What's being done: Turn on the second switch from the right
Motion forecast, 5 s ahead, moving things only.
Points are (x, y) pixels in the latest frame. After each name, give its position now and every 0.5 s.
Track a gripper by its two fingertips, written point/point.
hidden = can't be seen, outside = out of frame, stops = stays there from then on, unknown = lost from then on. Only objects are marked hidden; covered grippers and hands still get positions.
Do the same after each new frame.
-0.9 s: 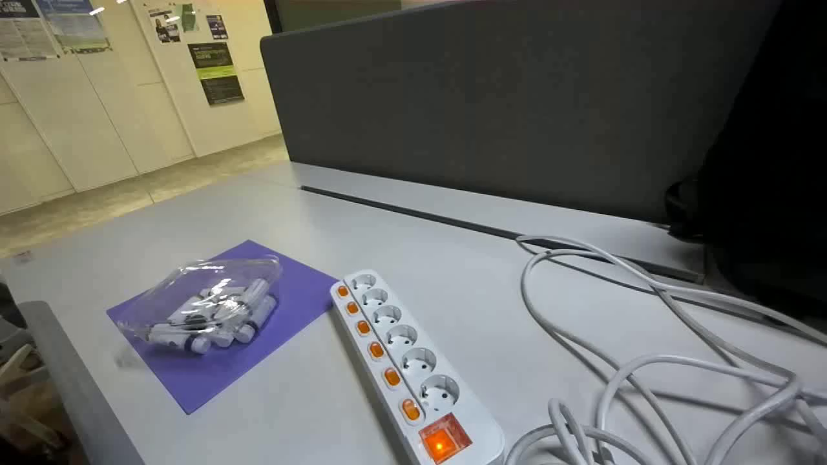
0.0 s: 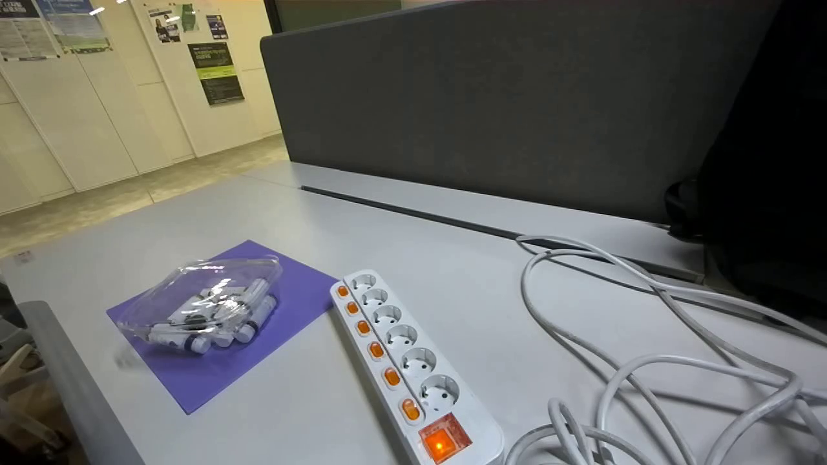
black robot gripper: outside outside outside (298, 377)/(292, 367) (290, 414)/(284, 403) (287, 438)/(282, 427) (331, 381)/(326, 373) (374, 342)/(368, 337) (384, 350)/(377, 347) (387, 356)/(381, 353) (387, 360)/(380, 356)

